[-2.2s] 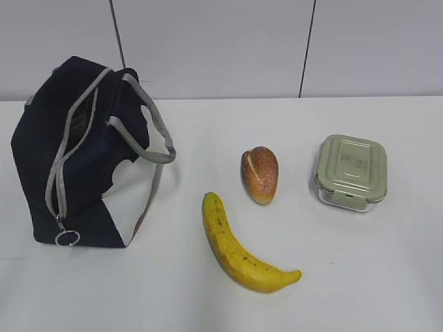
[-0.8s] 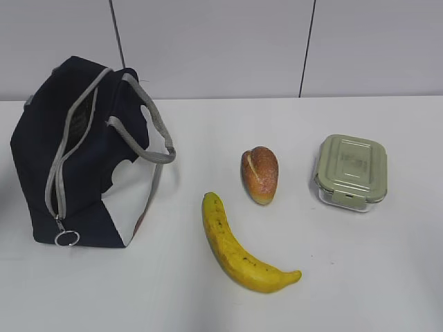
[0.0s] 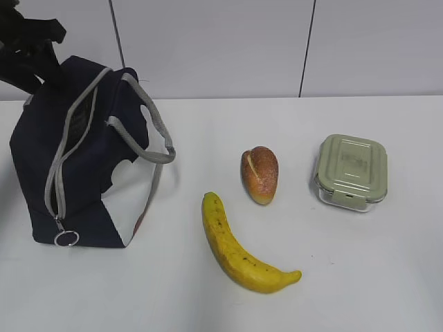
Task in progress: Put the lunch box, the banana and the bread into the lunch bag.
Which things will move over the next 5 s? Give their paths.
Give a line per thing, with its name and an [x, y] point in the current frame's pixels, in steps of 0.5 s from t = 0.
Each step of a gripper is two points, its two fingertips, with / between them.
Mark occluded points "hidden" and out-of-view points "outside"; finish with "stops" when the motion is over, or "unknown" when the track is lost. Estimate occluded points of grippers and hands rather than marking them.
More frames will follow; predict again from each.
robot's left gripper: [43, 89]/[65, 85] [65, 94]/[65, 94] [70, 92]/[70, 92] stops
robot's right gripper: outside outside outside outside outside outside [369, 168]/[405, 173] [407, 158]/[434, 171] [384, 171]/[407, 188] [369, 171]/[386, 187] [364, 174]/[374, 187]

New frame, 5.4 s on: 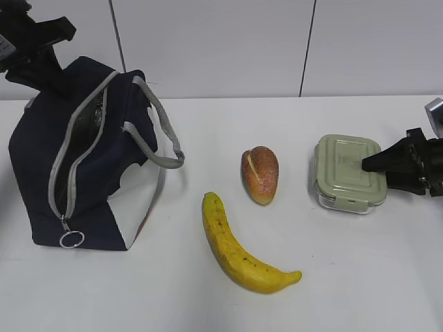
navy and white zippered lunch bag: [91, 156] [98, 153] [105, 150] [109, 149] [113, 148] stops
lunch box with green lid: [350, 173] [346, 128] [254, 75] [161, 90] [142, 128] [132, 151] [125, 162] [122, 168] stops
robot's left gripper: [71, 96]/[71, 96] [80, 91]/[80, 91] [94, 82]/[94, 82] [95, 81]/[95, 81] [100, 77]/[100, 76] [99, 78]/[99, 78] [95, 82]/[95, 82] stops
robot's right gripper: [363, 174]/[371, 186] [367, 134]/[376, 147] [275, 61]/[286, 78] [171, 74]/[190, 92] [170, 107]/[191, 116] [117, 143]/[141, 146] [105, 162]/[134, 164] [130, 95]/[160, 91] [209, 57]/[238, 53] [270, 142]/[304, 134] [259, 159]/[292, 157]

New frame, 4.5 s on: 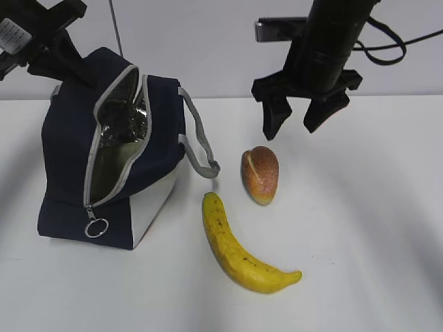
brown bread roll: [260, 174] [260, 174] [258, 175] [255, 166] [251, 112] [184, 94] [126, 139] [106, 158] stops
robot's right gripper: [269, 138]/[303, 130] [260, 158]/[293, 156] [246, 172]/[275, 173] [252, 170]/[266, 171] [246, 111]/[260, 110] [154, 90]/[171, 88] [115, 122]/[153, 116] [145, 75]/[180, 63] [226, 112]/[260, 91] [237, 213]/[270, 190] [212, 253]/[244, 230]

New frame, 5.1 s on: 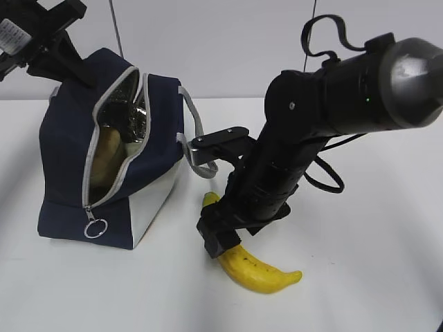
navy and white zippered lunch bag: [111, 150] [111, 150] [111, 150] [112, 150] [114, 149] [117, 149] [117, 149] [117, 148] [117, 148] [143, 135] [171, 121]
brown bread roll: [105, 157] [105, 157] [105, 157] [105, 157] [109, 157] [112, 157] [113, 158] [112, 156] [112, 156] [139, 148] [167, 138]
yellow banana: [242, 252] [242, 252] [263, 230] [281, 204] [215, 107] [156, 110] [148, 150] [130, 170] [127, 173] [151, 158] [177, 141]
robot's left gripper: [94, 85]/[94, 85] [94, 85]/[94, 85] [94, 85]/[94, 85] [94, 85]/[94, 85] [99, 81]/[99, 81] [100, 81]/[100, 81] [100, 81]/[100, 81] [101, 81]/[101, 81] [101, 81]/[101, 81] [101, 81]/[101, 81] [140, 66]/[140, 66]
robot's right gripper: [211, 258]/[242, 235] [214, 271]/[239, 252] [221, 269]/[237, 256] [262, 224]/[276, 208] [181, 87]/[203, 80] [121, 118]/[144, 118] [100, 122]/[143, 120] [167, 94]/[200, 91] [175, 121]/[199, 121] [176, 122]/[177, 122] [205, 72]/[205, 72]

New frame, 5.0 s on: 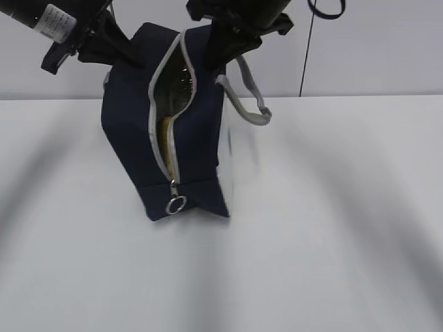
navy and white zippered lunch bag: [174, 120] [190, 121] [195, 129] [197, 138] stops
brown bread roll: [170, 138] [186, 138] [190, 143] [190, 149] stops
yellow banana: [179, 140] [196, 140] [198, 153] [197, 167] stops
robot's left gripper: [145, 65]/[145, 65] [167, 60]/[167, 60] [172, 77]/[172, 77] [157, 90]/[172, 77] [97, 64]/[121, 49] [45, 54]/[73, 40] [28, 92]/[58, 79] [34, 107]/[62, 96] [38, 106]/[66, 96] stops
robot's right gripper: [210, 66]/[210, 66] [239, 69]/[239, 69] [235, 88]/[236, 88] [222, 82]/[248, 82] [205, 68]/[236, 55] [193, 119]/[221, 95] [205, 209]/[230, 179] [228, 201]/[255, 176] [200, 213]/[227, 190] [172, 244]/[196, 215] [175, 244]/[196, 222]

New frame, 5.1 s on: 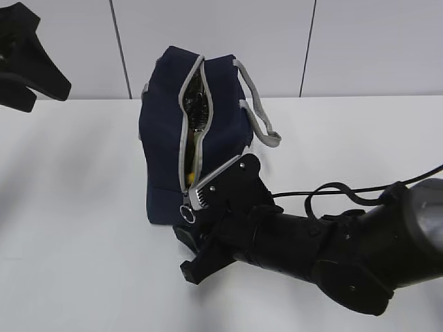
navy and white zippered lunch bag: [197, 138] [197, 138] [197, 138] [197, 138] [197, 138] [200, 135] [201, 134] [200, 130] [199, 125] [198, 127] [197, 131]
robot's left gripper: [37, 103]/[66, 94] [38, 103]/[66, 93] [38, 102]/[65, 93] [38, 102]/[65, 92] [38, 102]/[66, 92] [39, 101]/[67, 92] [41, 99]/[68, 90] [45, 94]/[72, 85] [54, 87]/[80, 76] [65, 89]/[89, 80] [71, 85]/[94, 77]
robot's right gripper: [173, 241]/[193, 220] [173, 236]/[184, 225] [182, 229]/[182, 229] [185, 221]/[185, 221] [184, 212]/[184, 212] [191, 179]/[191, 179] [185, 139]/[185, 139] [202, 106]/[202, 106] [185, 68]/[185, 68] [177, 64]/[177, 64] [185, 74]/[185, 74]

